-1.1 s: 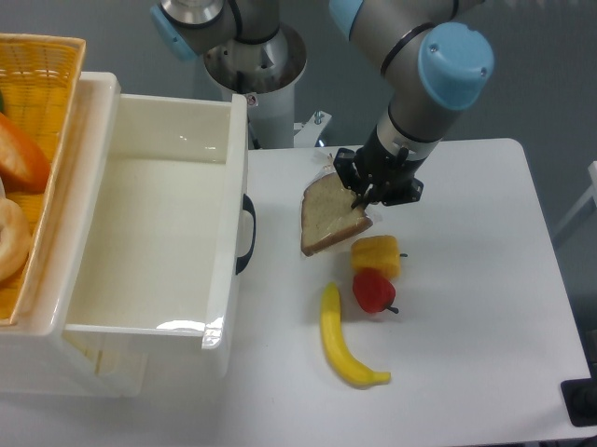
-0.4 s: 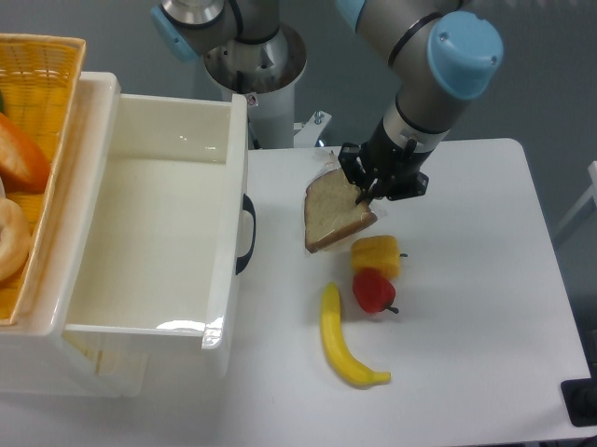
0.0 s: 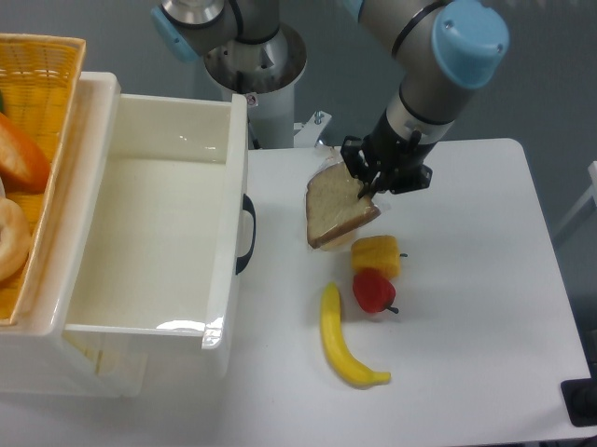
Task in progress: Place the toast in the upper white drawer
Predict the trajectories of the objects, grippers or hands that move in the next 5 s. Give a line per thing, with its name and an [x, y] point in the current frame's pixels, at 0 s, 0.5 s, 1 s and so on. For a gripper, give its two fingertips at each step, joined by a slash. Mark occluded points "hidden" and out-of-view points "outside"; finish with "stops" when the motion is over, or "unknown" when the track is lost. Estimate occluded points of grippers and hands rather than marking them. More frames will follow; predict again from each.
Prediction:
plastic-wrapped toast slice: [339, 204] [355, 183] [350, 165] [343, 131] [320, 130] [279, 163] [233, 183] [191, 195] [164, 200] [161, 221] [182, 273]
gripper: [368, 199]/[368, 199] [387, 175]/[387, 175] [380, 158]/[380, 158] [376, 118]/[376, 118] [351, 119]/[351, 119] [309, 150]/[309, 150] [264, 172]/[264, 172] [222, 185]/[222, 185] [196, 191]/[196, 191] [202, 203]/[183, 192] [206, 203]/[178, 188]

